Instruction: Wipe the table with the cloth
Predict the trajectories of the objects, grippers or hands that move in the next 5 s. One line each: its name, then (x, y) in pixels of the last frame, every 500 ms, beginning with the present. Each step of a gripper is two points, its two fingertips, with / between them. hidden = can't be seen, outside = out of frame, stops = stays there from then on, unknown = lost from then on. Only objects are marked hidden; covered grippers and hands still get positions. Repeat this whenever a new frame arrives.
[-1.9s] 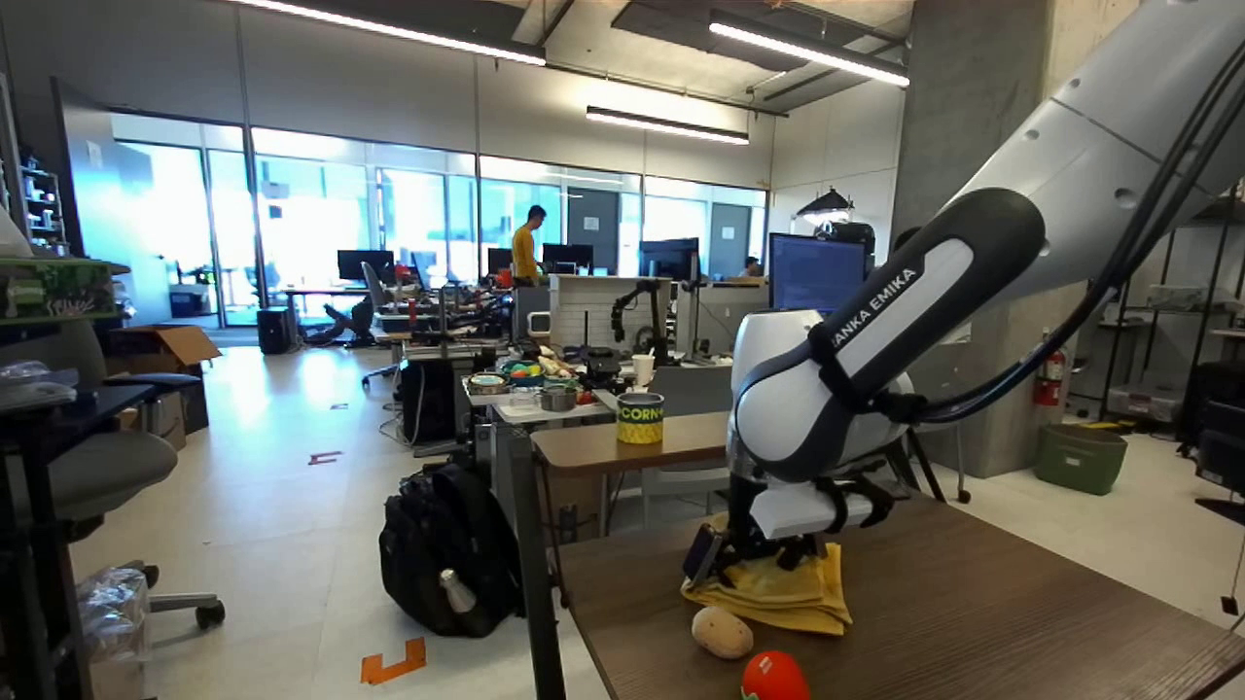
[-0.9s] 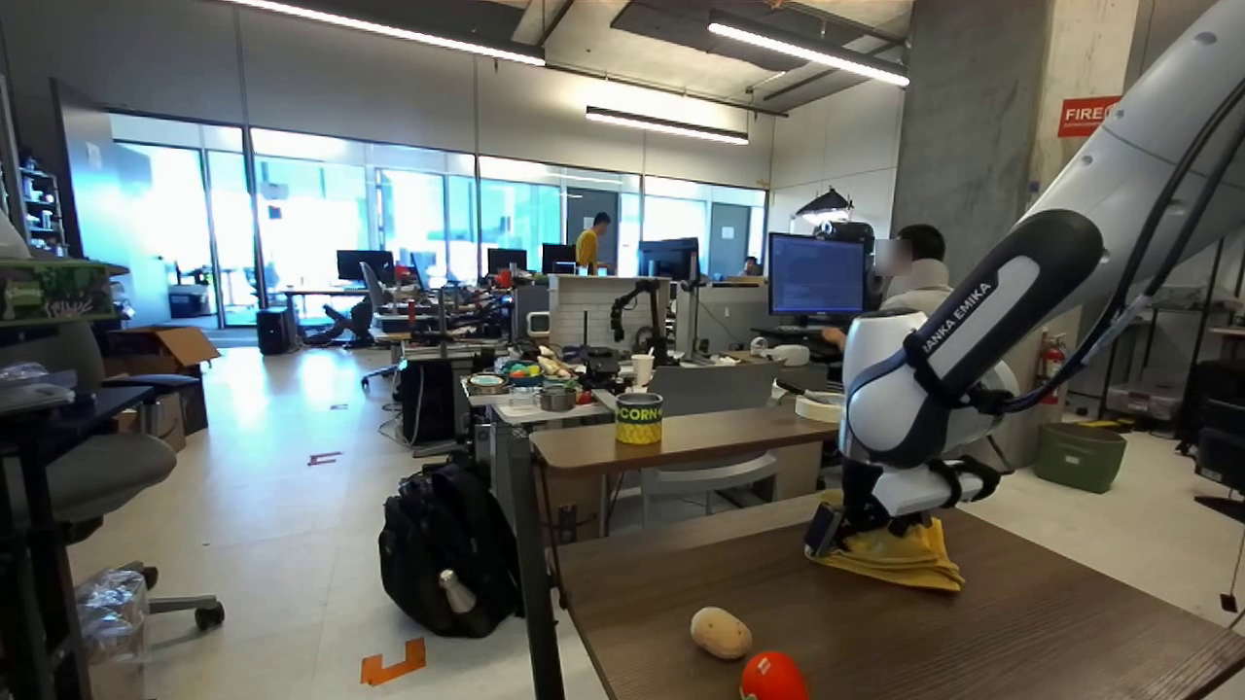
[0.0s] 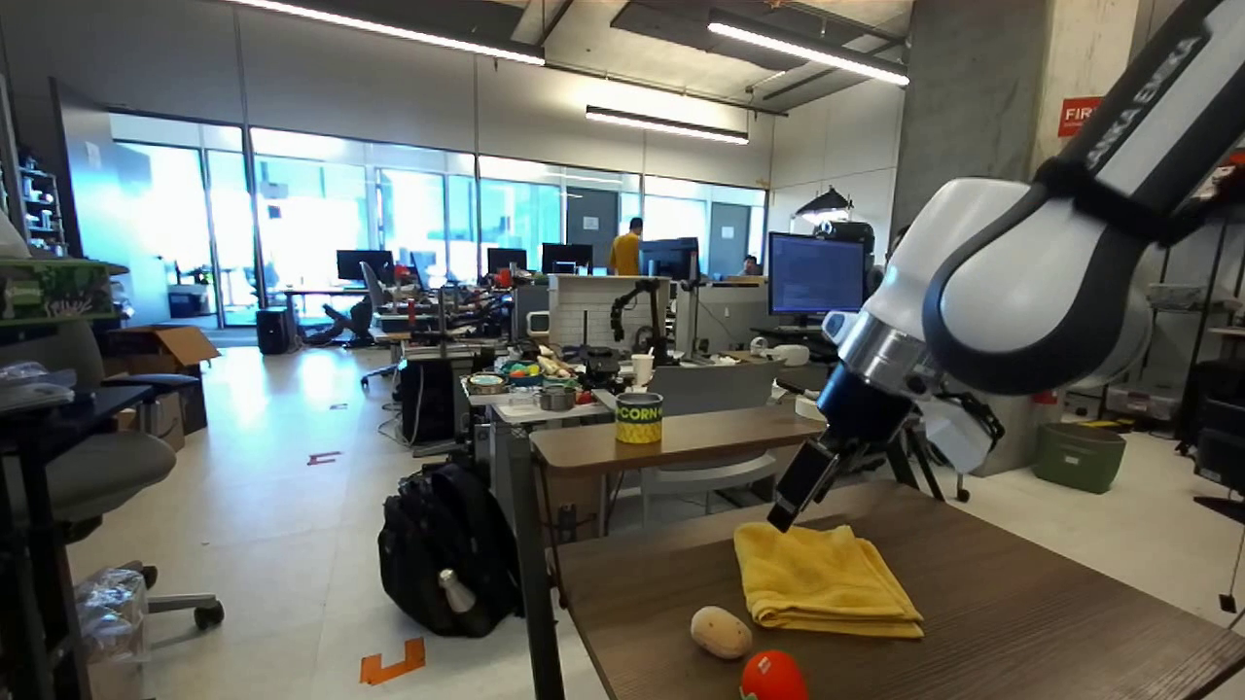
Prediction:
beige potato: (722, 632) (722, 632) (722, 632) (722, 632) (722, 632) (721, 629) (717, 617) (714, 601) stops
red plush fruit with green leaves: (774, 681) (774, 681) (768, 681) (761, 681) (748, 679) (748, 668) (757, 621) (823, 508) (918, 495) (940, 512) (920, 500)
gripper: (809, 499)/(778, 525) (828, 556)/(813, 583) (864, 642)/(844, 677) (805, 689)/outside (787, 672)/outside (785, 694)/outside (768, 648)/(752, 654) (837, 510)/(824, 510) (937, 512)/(924, 512) (950, 527)/(920, 528) (896, 490)/(843, 484)

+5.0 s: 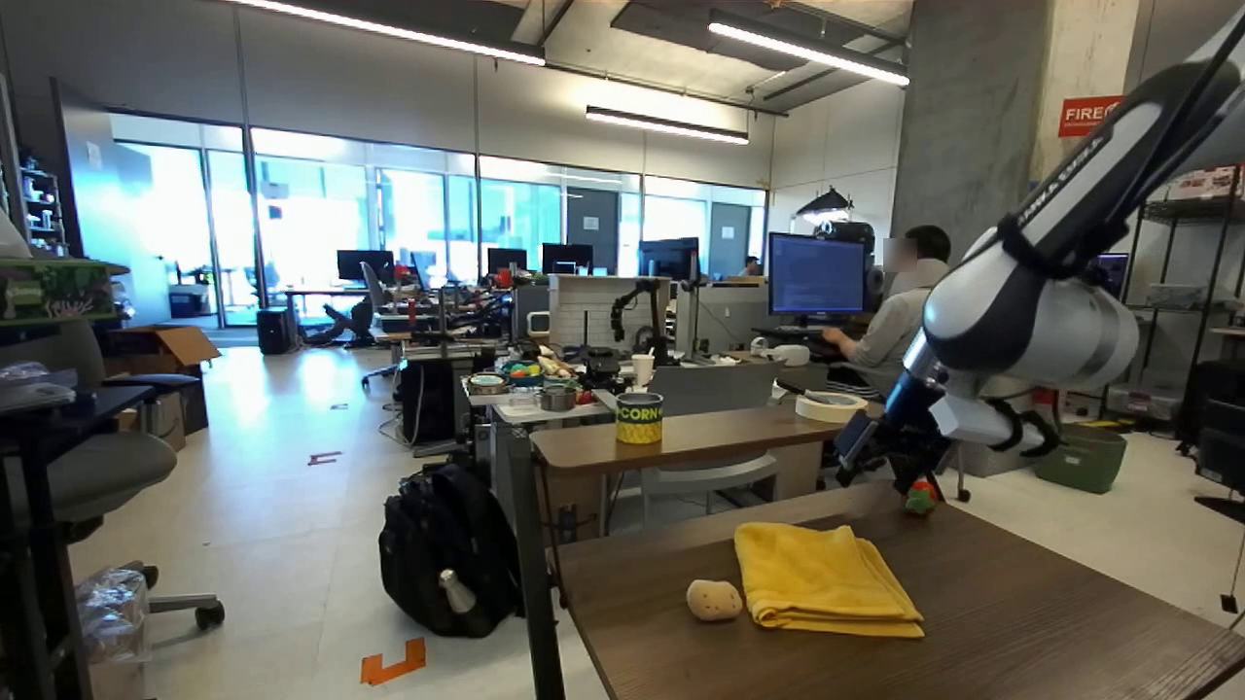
yellow cloth: (823, 581) (823, 581) (809, 583) (788, 586) (794, 590) (800, 593) (814, 611) (840, 649) (848, 686) (911, 663) (1031, 634)
beige potato: (714, 601) (714, 601) (699, 596) (675, 587) stops
gripper: (896, 490)/(843, 484) (889, 526)/(836, 519) (826, 598)/(767, 602) (822, 587)/(763, 591) (823, 572)/(763, 573) (798, 550)/(736, 551) (822, 606)/(760, 618) (867, 661)/(818, 692) outside (943, 683)/outside (1039, 626)/(1005, 680)

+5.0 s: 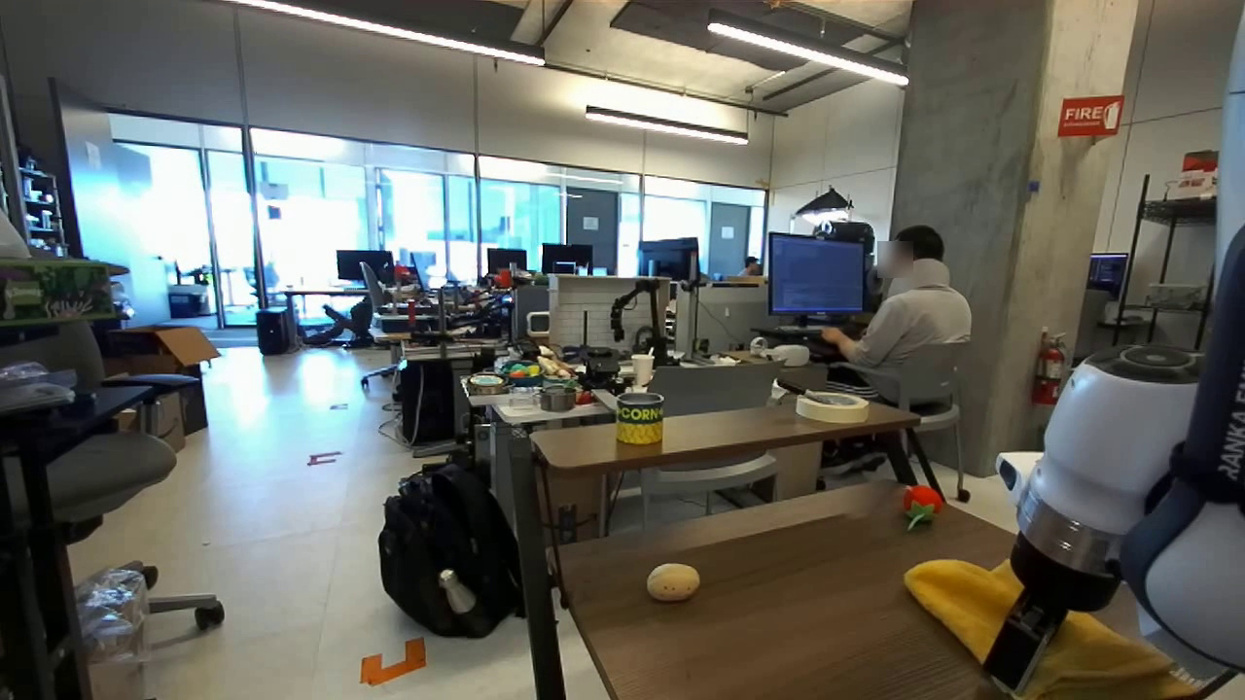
yellow cloth: (1031, 634) (980, 644) (875, 666) (854, 668) (937, 636) (925, 635) (797, 661) (743, 670) (845, 647) (886, 641) (828, 655)
gripper: (1039, 626)/(1005, 680) (1011, 668)/outside outside outside (964, 658)/(900, 672) (962, 645)/(899, 658) outside outside (879, 661)/(811, 694) (934, 637)/(868, 661) (870, 698)/outside

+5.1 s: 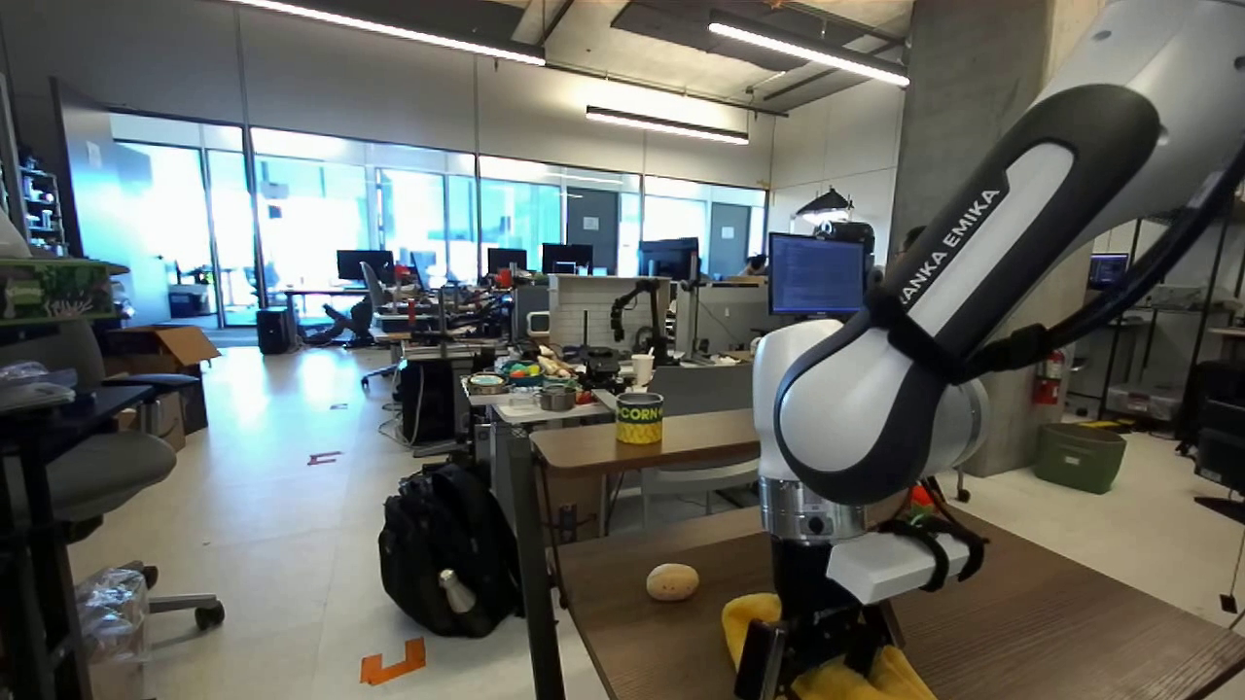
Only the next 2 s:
yellow cloth: (821, 657) (867, 650) (955, 631) (960, 628) (924, 636)
gripper: outside (896, 686)/outside (984, 637)/(911, 655) (997, 636)/(927, 650) (889, 634)/(825, 648)

